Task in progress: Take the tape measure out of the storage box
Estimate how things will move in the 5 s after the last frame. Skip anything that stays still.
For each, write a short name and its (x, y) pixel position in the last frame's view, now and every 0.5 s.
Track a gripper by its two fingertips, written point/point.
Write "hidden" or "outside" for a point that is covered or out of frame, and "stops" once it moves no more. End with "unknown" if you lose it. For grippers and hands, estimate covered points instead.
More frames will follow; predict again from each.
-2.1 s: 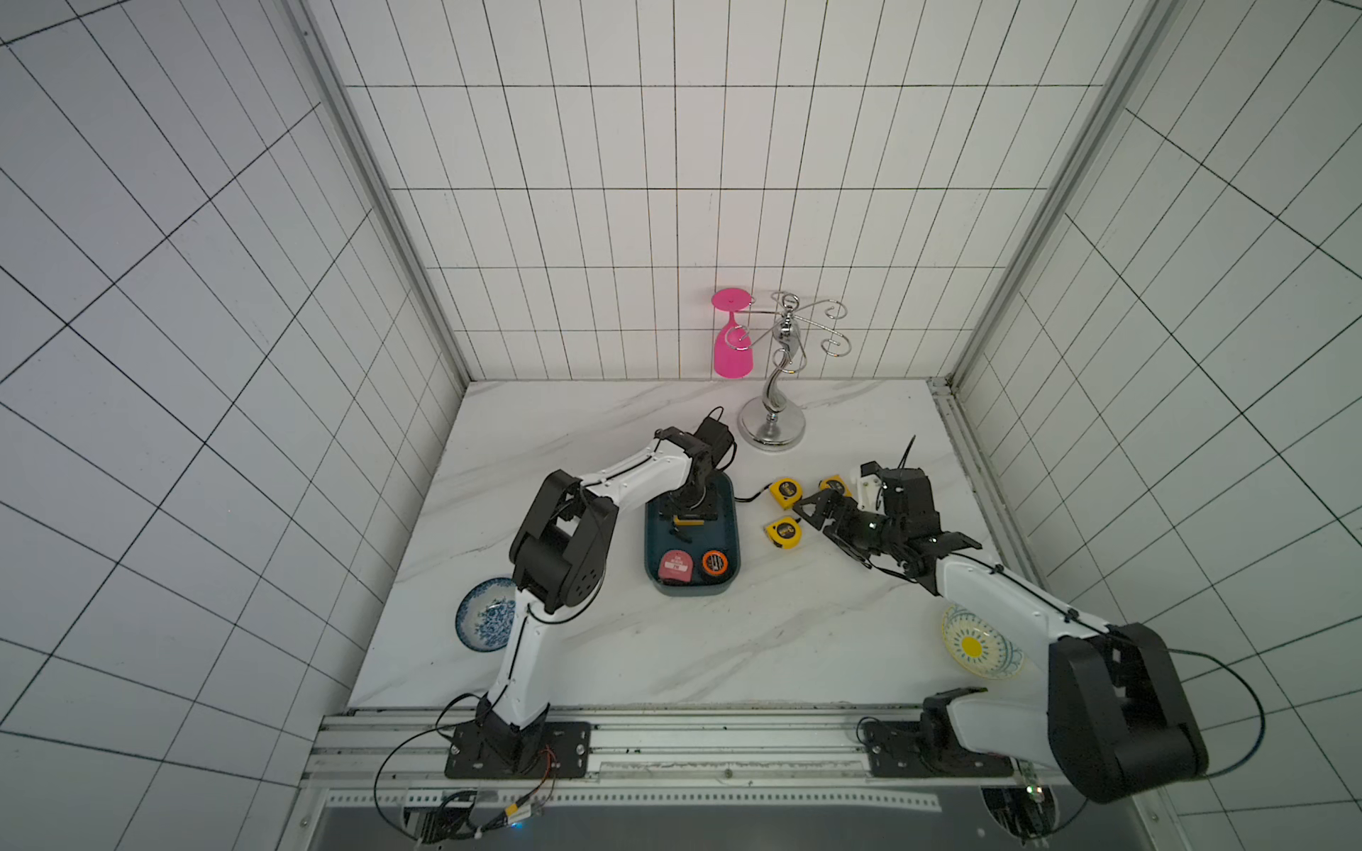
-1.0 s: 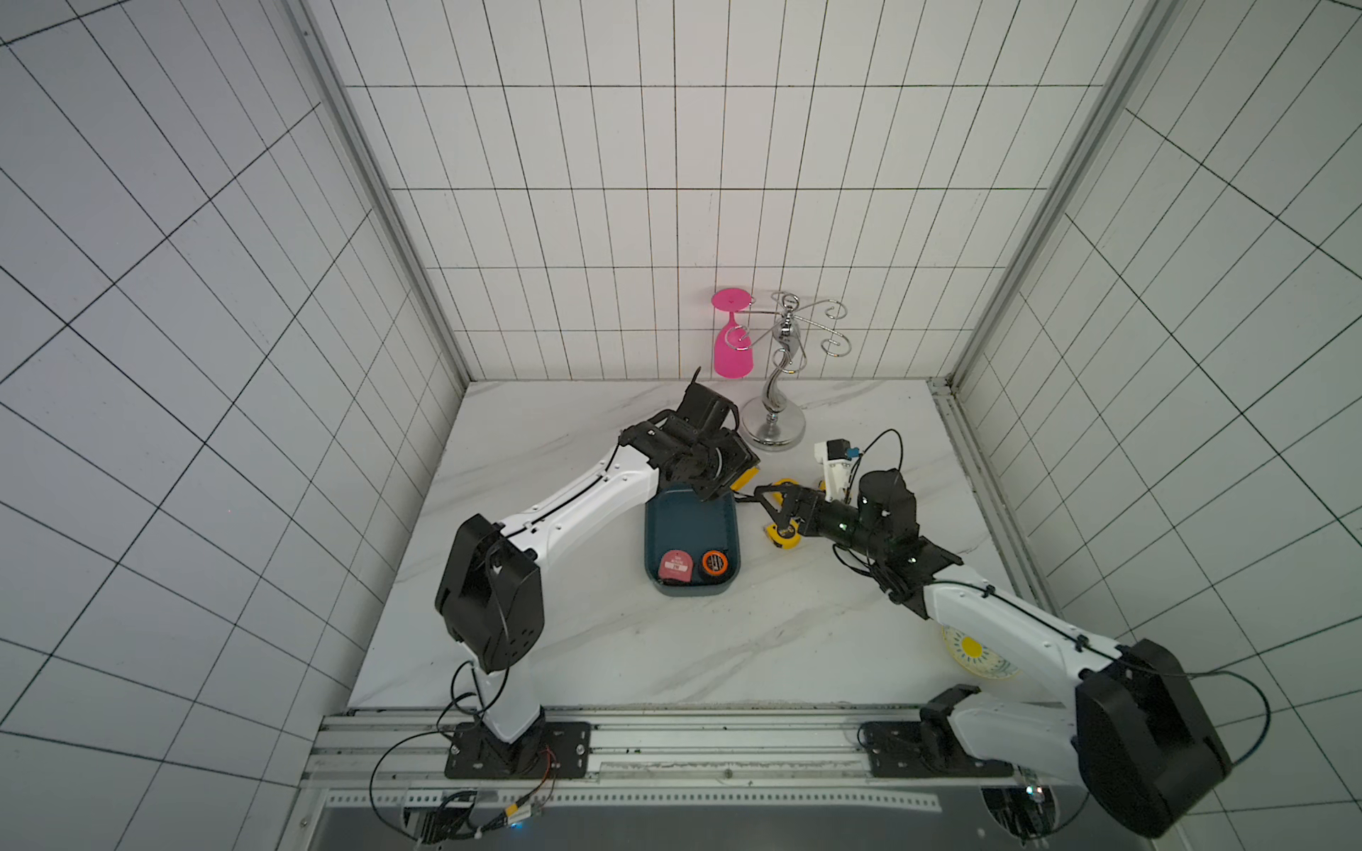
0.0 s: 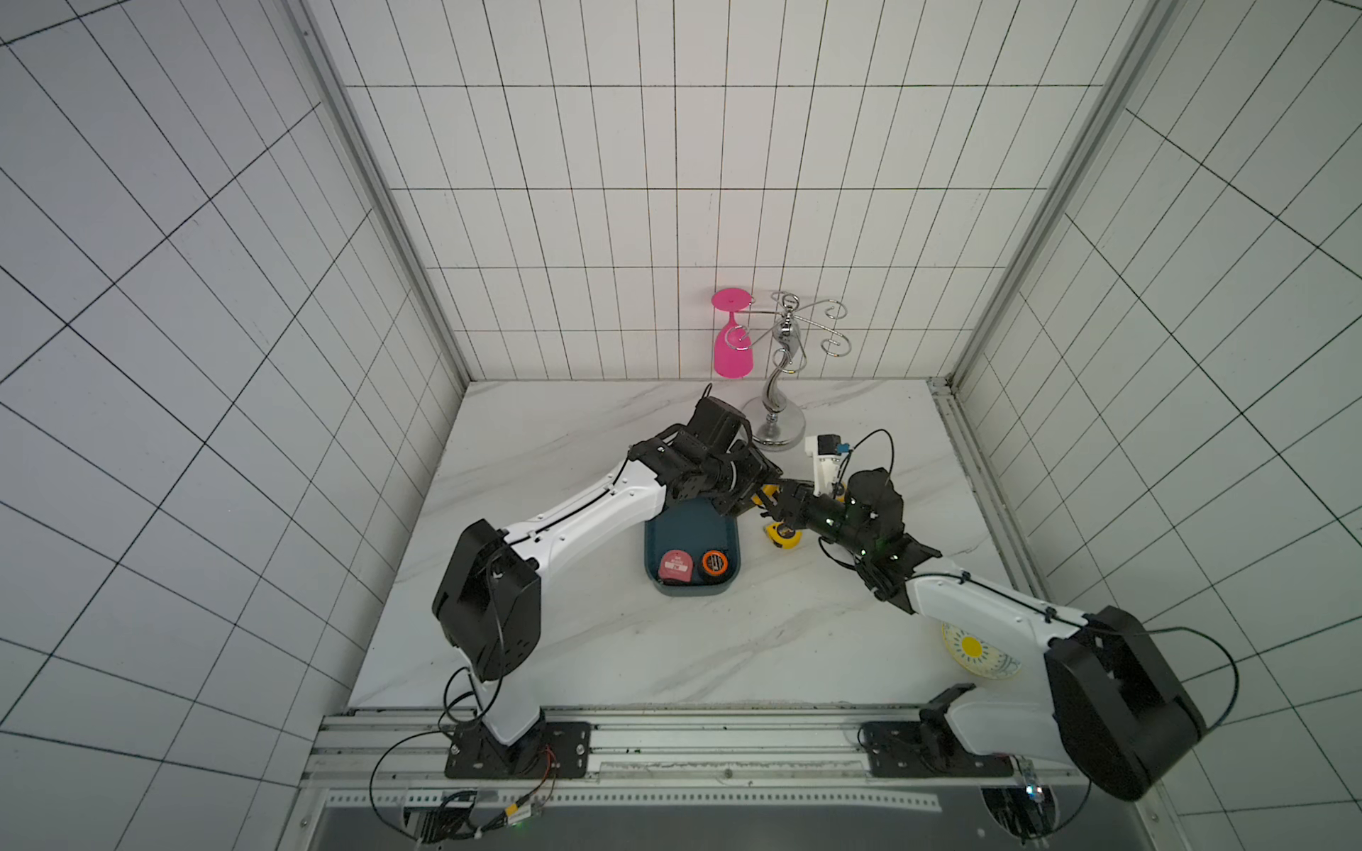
yellow tape measure: (768, 498) (790, 504) (812, 513) (825, 536) stops
robot's left gripper: (760, 498)/(781, 473) (758, 503)/(783, 473) (720, 489)/(757, 452) (697, 514)/(739, 483) (688, 511)/(730, 481) (685, 514)/(728, 486) (676, 525)/(726, 511) (677, 552)/(727, 552) (683, 561)/(730, 564) (691, 566)/(733, 570) (698, 566)/(730, 569)
robot's right gripper: (754, 480)/(767, 481) (760, 485)/(768, 486) (811, 509)/(819, 514) (819, 531)/(826, 539) (816, 539)/(823, 548) (814, 540)/(834, 561) (820, 541)/(850, 568) stops

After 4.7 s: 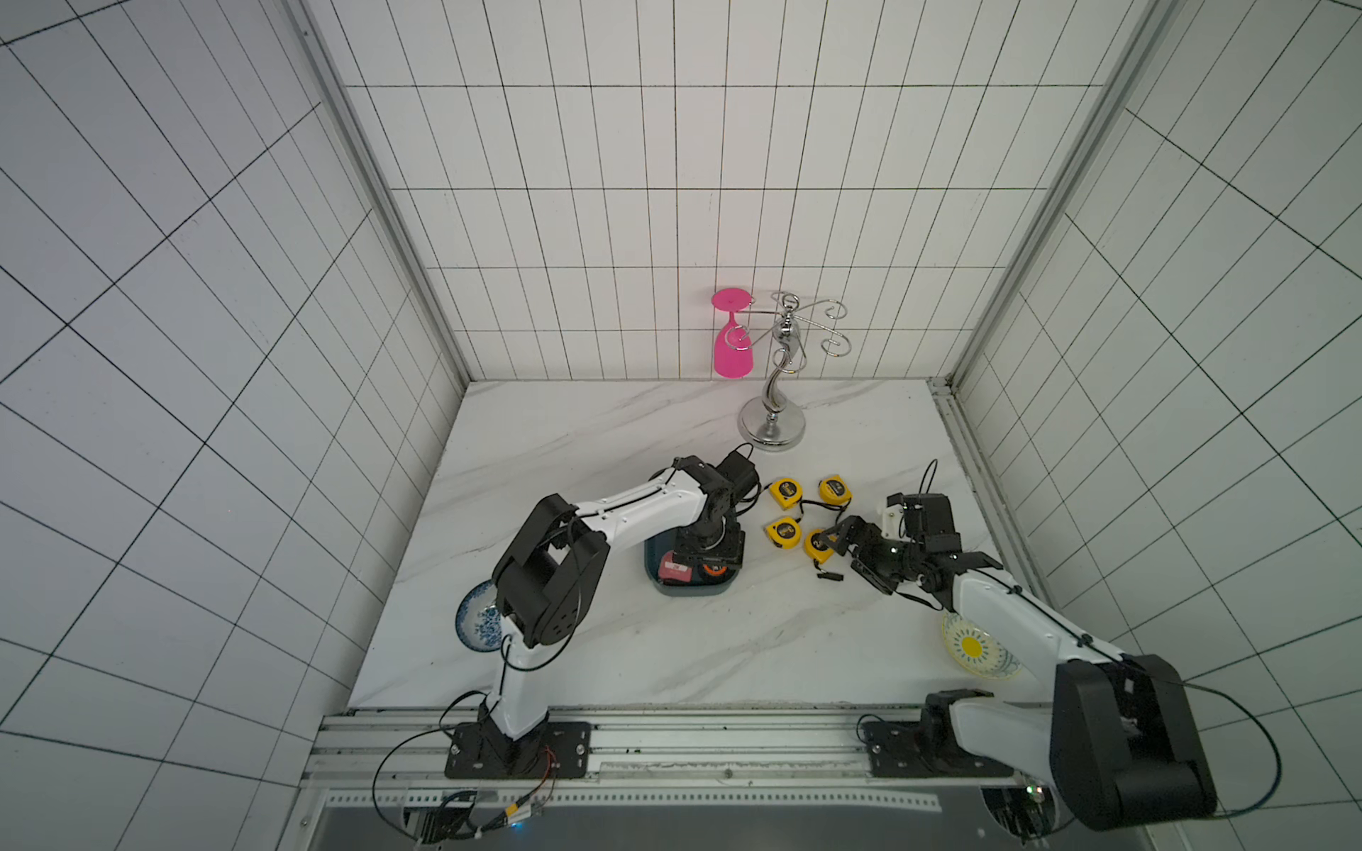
orange and black tape measure: (715, 564) (715, 564) (715, 564) (712, 564) (709, 562) (707, 560) hidden hidden (773, 477) (781, 485) (781, 491)
robot's left gripper: (695, 565)/(733, 568) (699, 563)/(727, 566) (691, 561)/(727, 565) (697, 566)/(732, 571) (696, 568)/(728, 574) (685, 539)/(717, 538) (702, 508)/(734, 498) (737, 480)/(767, 462) (765, 478)/(792, 456) (772, 493)/(797, 470) (768, 497)/(798, 466)
robot's right gripper: (821, 536)/(852, 564) (821, 534)/(851, 562) (821, 532)/(851, 560) (821, 532)/(851, 560) (821, 531)/(851, 559) (818, 524)/(846, 551) (781, 520)/(809, 536) (766, 493)/(792, 499) (767, 481)/(793, 484) (768, 477)/(786, 478) (770, 478)/(781, 479)

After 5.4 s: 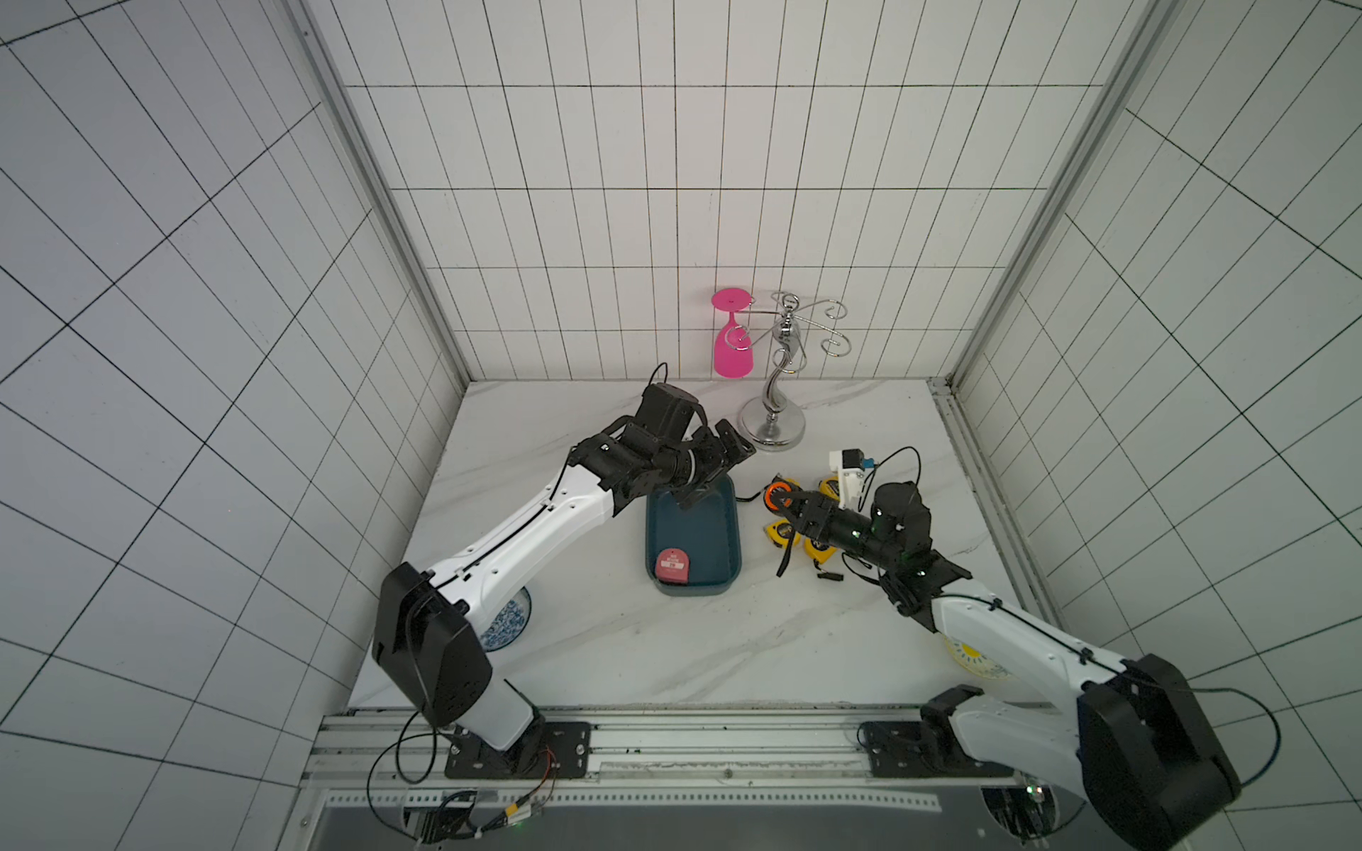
orange and black tape measure: (781, 496) (766, 543) (762, 555) (765, 564) stops
robot's left gripper: (715, 486)/(754, 450) (683, 505)/(724, 472) (681, 507)/(722, 475) (679, 509)/(720, 477) (672, 514)/(715, 485) (659, 549)/(711, 541) (659, 555)/(711, 561) (657, 557)/(707, 566) (664, 555)/(714, 564) (655, 553)/(704, 568) (662, 565)/(707, 580)
robot's right gripper: (774, 495)/(783, 500) (758, 540)/(768, 549) (755, 551)/(766, 562) (755, 560)/(769, 572) (761, 557)/(792, 577) (775, 558)/(816, 575) (781, 546)/(821, 565) stops

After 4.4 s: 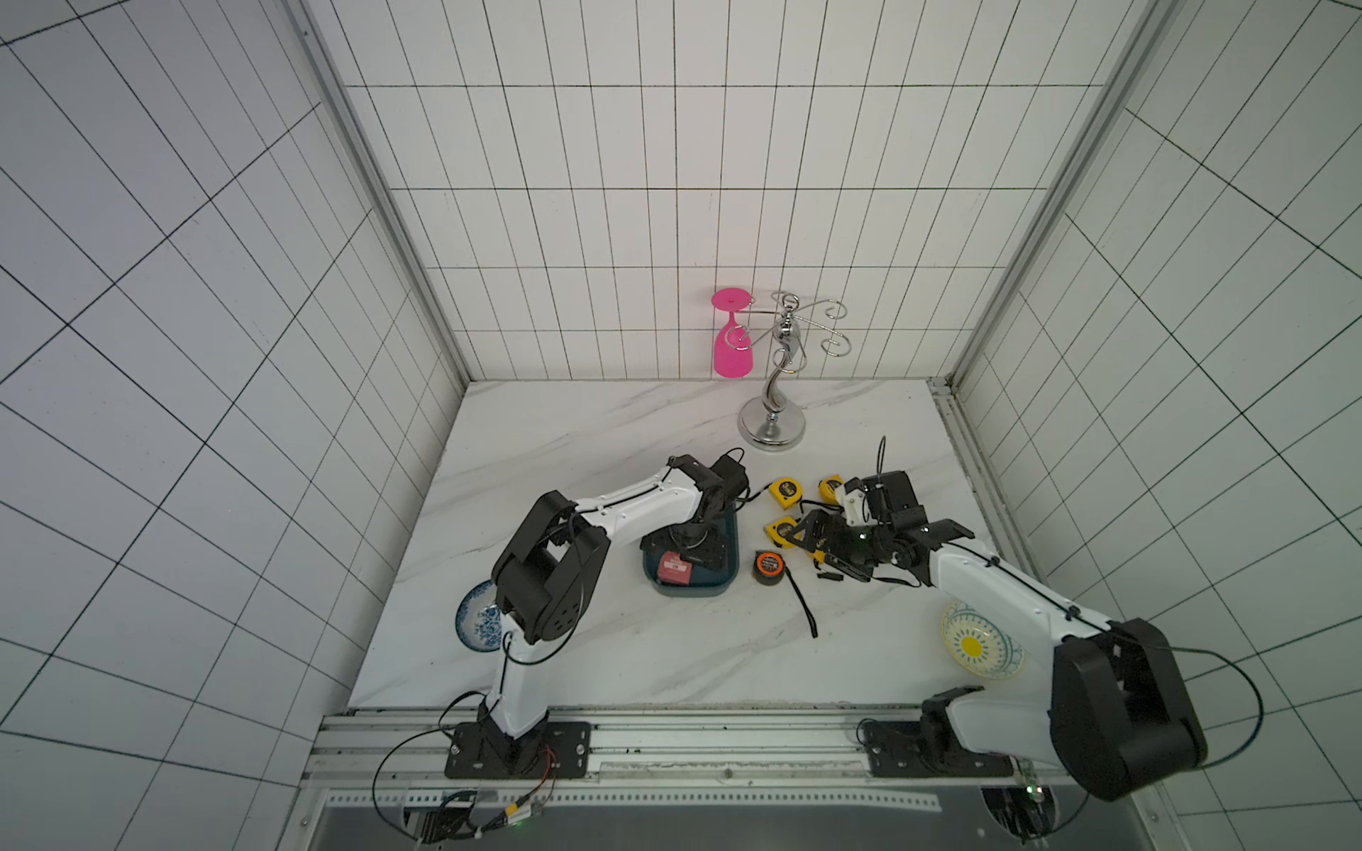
pink tape measure: (675, 568) (678, 569) (681, 570) (679, 560) (694, 517) (726, 487) (757, 487) (773, 490) (779, 493) (799, 489) (854, 496)
robot's left gripper: (656, 552)/(705, 566) (661, 564)/(708, 580) (674, 570)/(701, 579) (664, 561)/(694, 567) (680, 509)/(712, 505) (713, 487)/(742, 473) (745, 490)/(774, 474) (760, 491)/(788, 473) (765, 493)/(793, 475) (759, 498)/(802, 470) (724, 503)/(767, 473)
robot's right gripper: (788, 537)/(825, 559) (788, 538)/(825, 561) (789, 537)/(825, 560) (788, 538)/(824, 561) (774, 528)/(806, 546) (764, 511)/(793, 522) (759, 497)/(786, 504) (761, 493)/(778, 496) (767, 493)/(773, 493) (778, 494)/(786, 495) (849, 497)/(856, 503)

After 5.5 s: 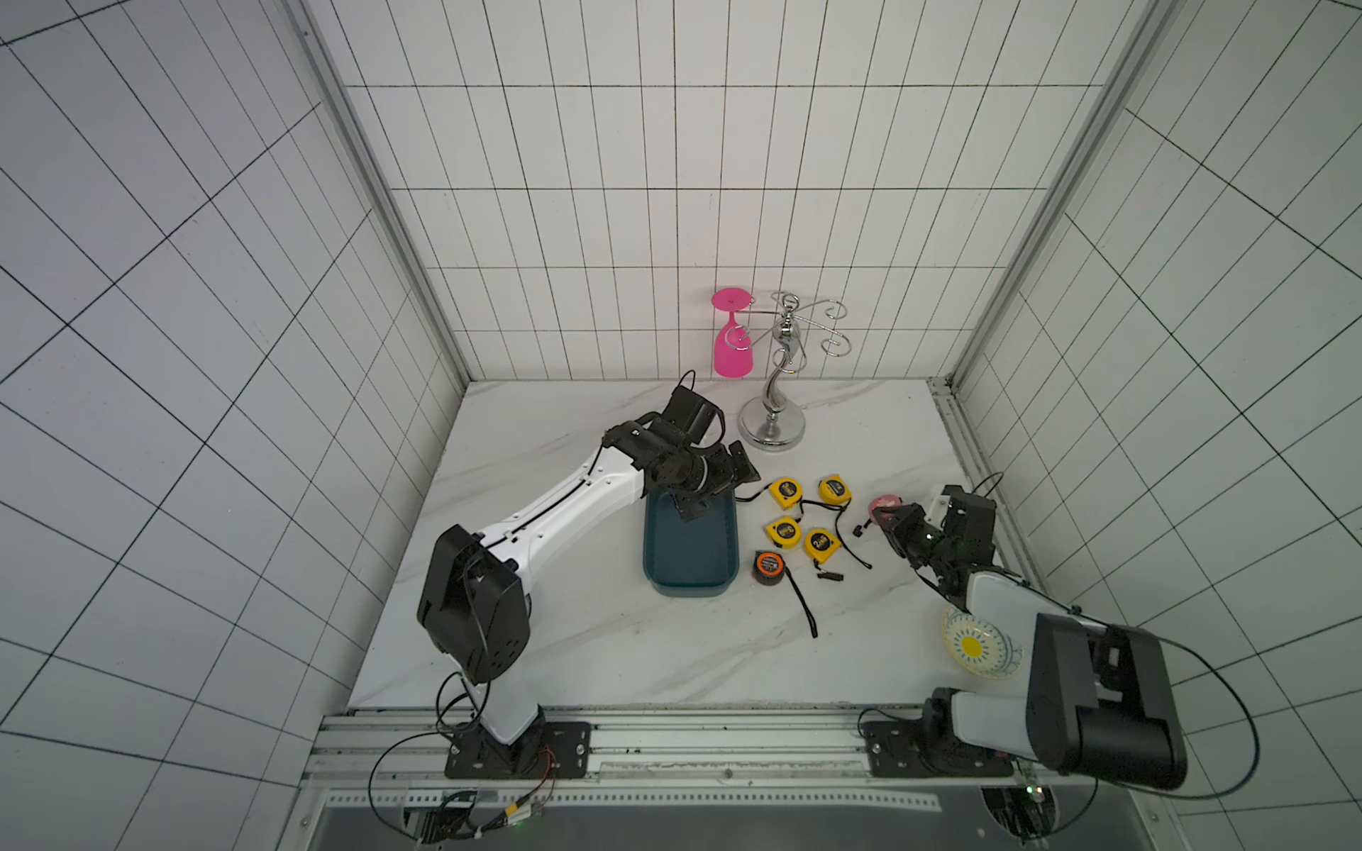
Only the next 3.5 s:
robot's left gripper: (714, 507)/(759, 478) (709, 508)/(753, 479) (707, 508)/(751, 480) (670, 501)/(717, 478) (581, 479)/(631, 460) (530, 484)/(581, 471) (507, 479)/(556, 467) unknown
robot's right gripper: (875, 510)/(880, 518) (867, 522)/(872, 531) (861, 524)/(874, 547) (864, 533)/(889, 567) (891, 489)/(934, 517) (914, 488)/(966, 509) (906, 488)/(958, 504) unknown

